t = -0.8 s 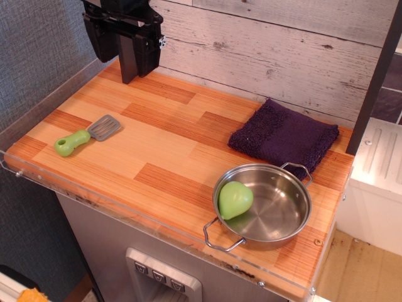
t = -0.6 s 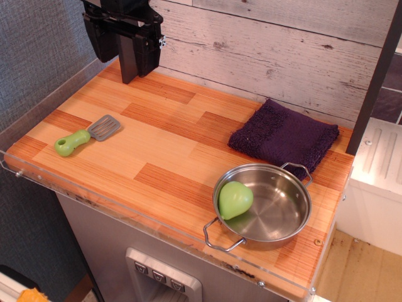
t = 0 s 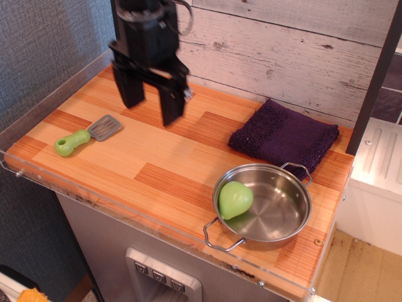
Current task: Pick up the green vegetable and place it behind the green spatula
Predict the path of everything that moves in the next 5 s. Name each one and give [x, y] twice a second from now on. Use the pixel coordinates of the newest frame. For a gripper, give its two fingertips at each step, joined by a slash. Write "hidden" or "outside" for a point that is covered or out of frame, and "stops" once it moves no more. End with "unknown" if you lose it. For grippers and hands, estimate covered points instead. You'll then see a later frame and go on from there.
green pear-shaped toy vegetable: [235, 199] [235, 199] [235, 199] [237, 201] [243, 209] [244, 214] [247, 174] [220, 102] [191, 80] [176, 77] [172, 87]
black robot gripper: [134, 104]/[171, 122] [175, 146]/[210, 171] [210, 174]/[244, 206] [234, 184]/[265, 219] [239, 192]/[266, 225] [240, 198]/[262, 226] [241, 163]/[266, 182] [212, 93]/[237, 105] [182, 72]/[206, 83] [167, 71]/[191, 81] [162, 80]/[187, 90]

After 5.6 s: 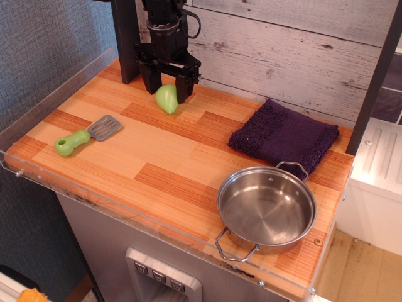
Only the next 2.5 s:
black robot gripper: [155, 92]/[183, 101] [156, 72]/[187, 82] [160, 70]/[195, 81] [163, 91]/[200, 106] [160, 99]/[198, 116] [155, 103]/[194, 120]

